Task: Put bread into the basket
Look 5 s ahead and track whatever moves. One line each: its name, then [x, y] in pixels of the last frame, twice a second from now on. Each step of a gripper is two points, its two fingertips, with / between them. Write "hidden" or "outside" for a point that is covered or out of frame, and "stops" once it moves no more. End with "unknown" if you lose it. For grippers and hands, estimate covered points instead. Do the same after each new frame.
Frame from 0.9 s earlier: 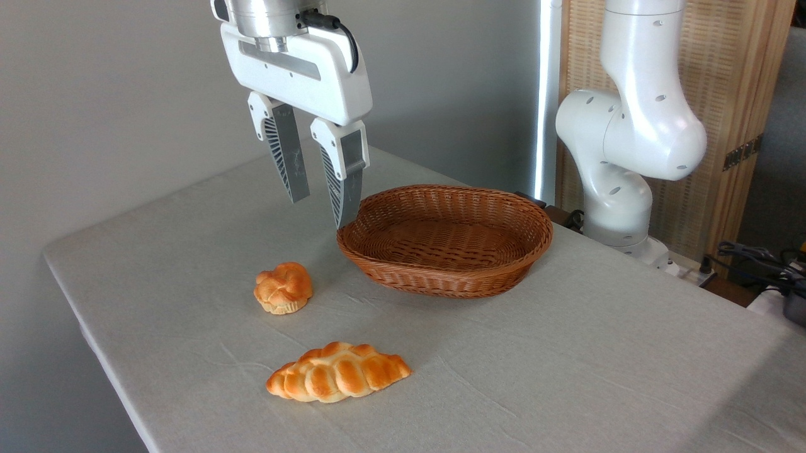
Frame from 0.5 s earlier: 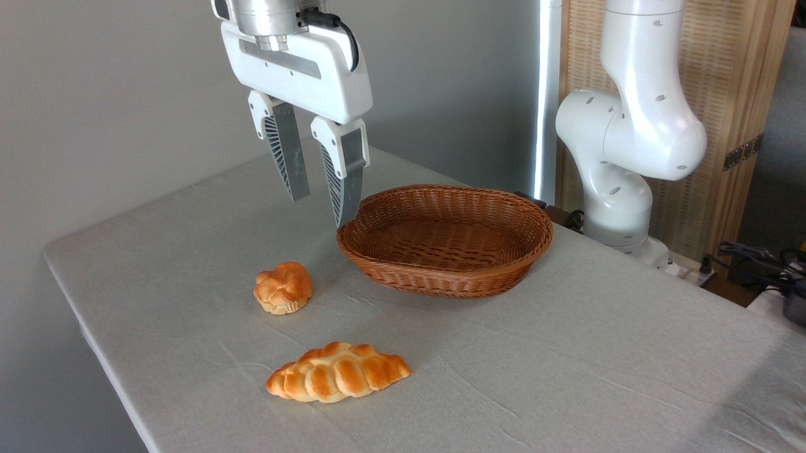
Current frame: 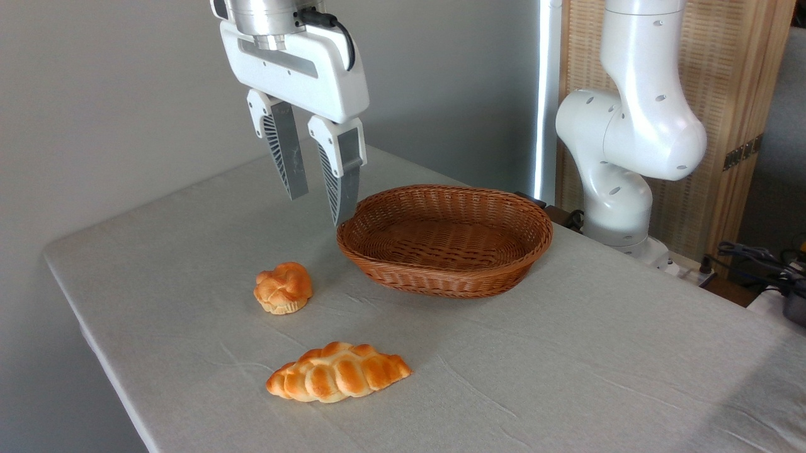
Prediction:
small round bread roll: [283, 288] [283, 288] [283, 288] [283, 288] [283, 288] [283, 288] [289, 280] [328, 247] [367, 214] [382, 214] [391, 230]
robot gripper: [298, 198]/[341, 224] [264, 195]/[295, 226] [257, 231]/[277, 263] [280, 259]/[294, 287] [285, 274]/[296, 299] [286, 278]/[294, 296] [292, 274]/[298, 285] [331, 239]/[336, 248] [369, 205]/[374, 211] [383, 206]/[388, 212] [383, 213]/[390, 228]

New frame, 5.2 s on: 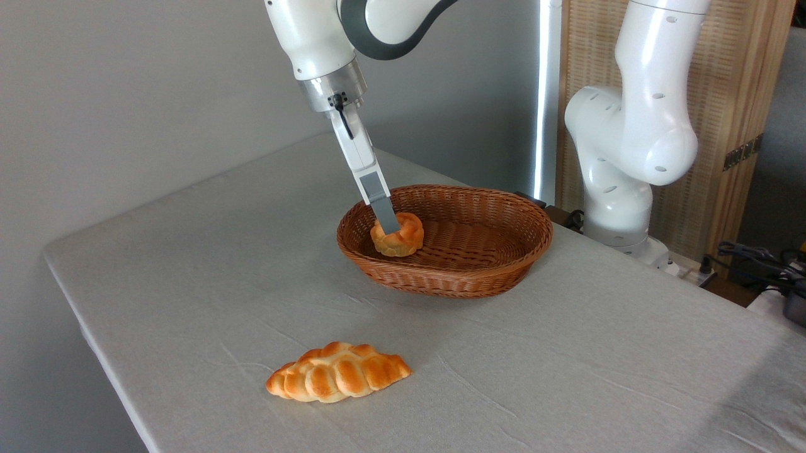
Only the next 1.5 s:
robot gripper: [383, 211]/[392, 232] [329, 193]/[354, 220] [304, 187]/[340, 220] [299, 188]/[336, 221]

